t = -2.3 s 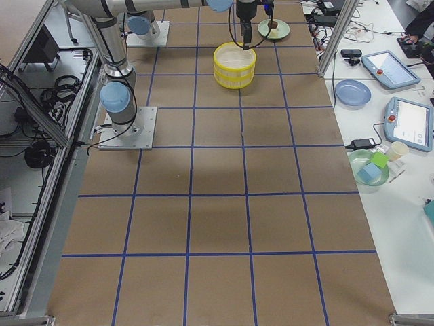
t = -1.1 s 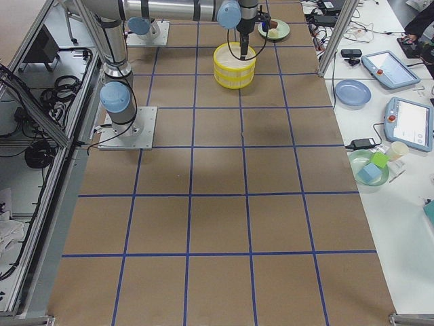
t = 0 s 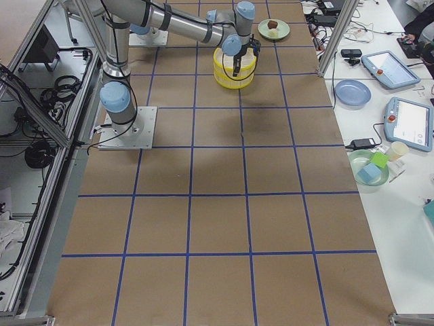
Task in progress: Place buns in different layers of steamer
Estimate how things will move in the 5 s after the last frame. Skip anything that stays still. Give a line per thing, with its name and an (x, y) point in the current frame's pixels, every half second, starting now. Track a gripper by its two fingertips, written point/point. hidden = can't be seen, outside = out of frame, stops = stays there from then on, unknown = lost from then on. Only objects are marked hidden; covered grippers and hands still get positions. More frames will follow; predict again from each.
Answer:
yellow steamer top layer: (235, 60) (237, 65) (238, 70) (240, 74) stops
robot's left gripper: outside outside/(250, 3) (266, 6)/(267, 15) (278, 20)/(275, 29) (282, 23)/(275, 32) (281, 26)/(273, 34) (278, 28)/(272, 35) (277, 31)/(275, 32) (277, 25)/(277, 26) (277, 24)/(277, 24) (267, 39)/(267, 39)
robot's right gripper: (235, 71)/(235, 77) (238, 70)/(238, 71) (243, 76)/(243, 77) (243, 86)/(243, 88) stops

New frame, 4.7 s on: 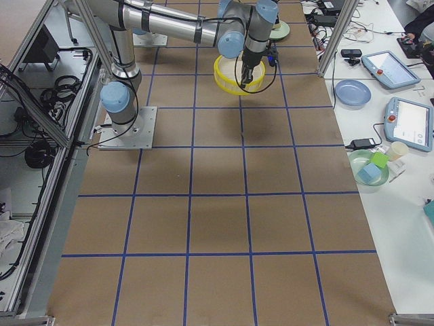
yellow steamer top layer: (239, 74) (239, 74) (239, 74) (239, 74) (239, 74) (239, 68) (238, 61) stops
robot's left gripper: (275, 27)/(275, 28) (261, 46)/(261, 46) (245, 59)/(245, 60) (239, 59)/(241, 63) (243, 45)/(247, 52) (258, 22)/(260, 29) (266, 9)/(263, 17) (271, 12)/(266, 20) (273, 18)/(267, 25) (275, 21)/(269, 28) (274, 25)/(272, 27)
robot's right gripper: (242, 87)/(242, 88) (242, 87)/(242, 88) (242, 87)/(242, 88) (242, 87)/(242, 88) (242, 87)/(242, 88) (240, 77)/(240, 79) (236, 69)/(236, 70) (233, 69)/(232, 70) stops

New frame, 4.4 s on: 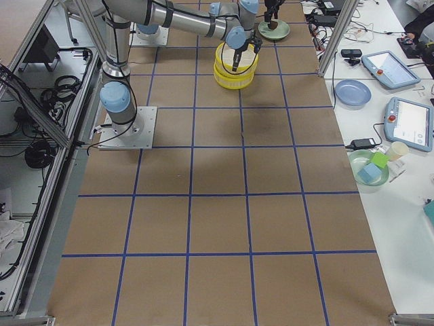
brown bun: (273, 24) (274, 21) (275, 17) (276, 13) (276, 14) hidden hidden hidden hidden (230, 58) (230, 58)
robot's left gripper: (275, 21)/(269, 28) (274, 25)/(271, 28) (275, 21)/(274, 22) (275, 17)/(275, 18) (275, 17)/(276, 18) (267, 25)/(268, 26) (249, 40)/(249, 41) (237, 48)/(239, 50) (233, 42)/(239, 49) (233, 40)/(239, 46) (245, 14)/(248, 21)
robot's right gripper: (234, 70)/(234, 71) (233, 71)/(233, 72) (232, 71)/(232, 72) (233, 69)/(232, 73) (243, 57)/(241, 68) (253, 47)/(250, 59) (249, 47)/(247, 58) (241, 47)/(240, 58) (245, 34)/(245, 47) (243, 28)/(243, 41) (243, 29)/(244, 42)

